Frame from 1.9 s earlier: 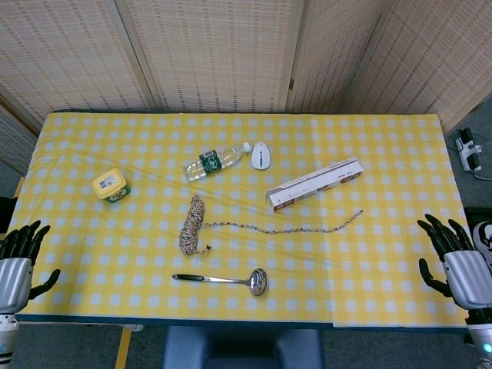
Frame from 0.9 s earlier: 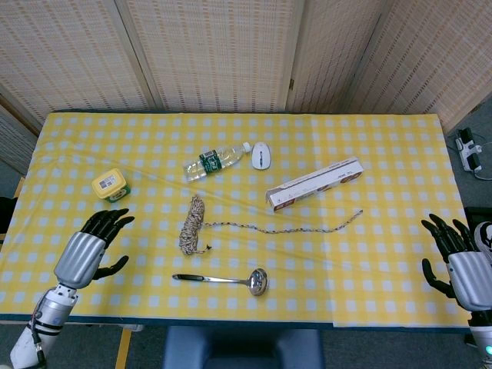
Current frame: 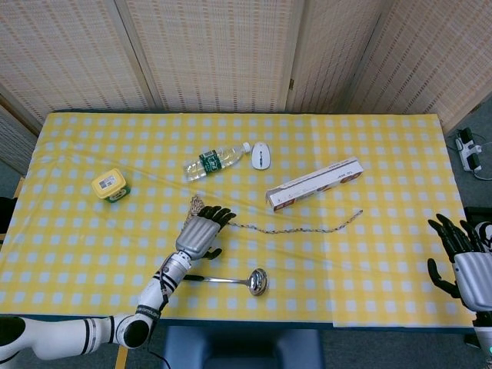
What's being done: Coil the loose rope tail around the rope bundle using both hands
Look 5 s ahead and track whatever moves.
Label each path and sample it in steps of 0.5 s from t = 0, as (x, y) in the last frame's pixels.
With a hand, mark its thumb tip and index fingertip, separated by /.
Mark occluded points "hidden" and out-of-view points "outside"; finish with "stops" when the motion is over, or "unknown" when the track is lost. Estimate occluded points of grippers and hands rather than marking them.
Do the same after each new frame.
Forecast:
speckled rope bundle with tail: (217, 226) (217, 226) (213, 228) (211, 230) (211, 230) (209, 230) (209, 230) (211, 233) stops
left robot hand: (221, 250)/(235, 214) (199, 237)/(210, 200) (188, 237)/(195, 209) (182, 237)/(186, 216) (183, 235)/(184, 222) (182, 237)/(182, 225) (185, 236)/(185, 224) (186, 240)/(187, 227) (186, 243)/(187, 230) stops
right robot hand: (430, 258)/(428, 220) (434, 260)/(433, 221) (432, 260)/(431, 221) (432, 260)/(431, 222) (432, 260)/(430, 222) (428, 256)/(425, 218) (399, 242)/(390, 224) (349, 230)/(341, 220) (335, 230)/(330, 220) (331, 231)/(328, 224) (328, 231)/(327, 225)

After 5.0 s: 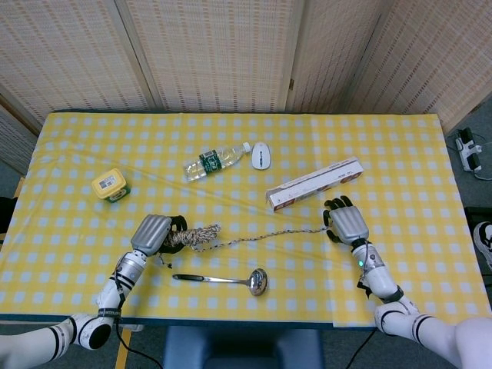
speckled rope bundle with tail: (208, 236) (209, 235) (220, 239) (239, 244) (242, 241) (225, 215) (203, 199) (212, 215) (228, 239) (235, 250) (232, 247)
left robot hand: (184, 244)/(184, 231) (184, 243)/(184, 231) (200, 247)/(201, 233) (224, 251)/(227, 236) (238, 247)/(239, 231) (222, 222)/(218, 209) (199, 204)/(194, 190) (204, 224)/(204, 206) (218, 249)/(222, 230) (229, 259)/(232, 241) (233, 254)/(233, 238)
right robot hand: (328, 231)/(327, 225) (328, 230)/(327, 226) (316, 224)/(316, 219) (281, 218)/(281, 213) (250, 230)/(250, 225) (271, 250)/(271, 244) (297, 251)/(297, 246) (286, 226)/(287, 221) (259, 214)/(260, 209) (239, 222)/(239, 217) (231, 244)/(230, 238)

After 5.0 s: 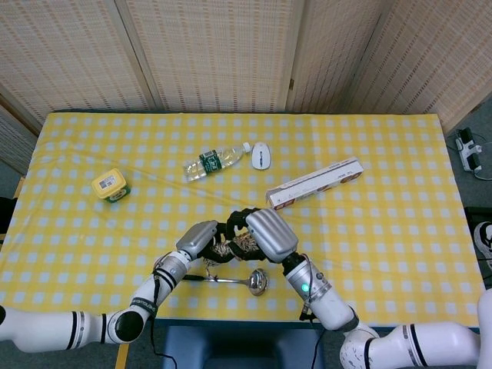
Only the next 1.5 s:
speckled rope bundle with tail: (232, 247) (224, 221) (204, 207) (194, 210)
left robot hand: (233, 254)/(233, 238) (221, 229)/(219, 214) (201, 216)/(199, 199) (191, 219)/(189, 201)
right robot hand: (231, 244)/(230, 238) (247, 254)/(246, 249) (264, 248)/(247, 223) (339, 247)/(332, 211)

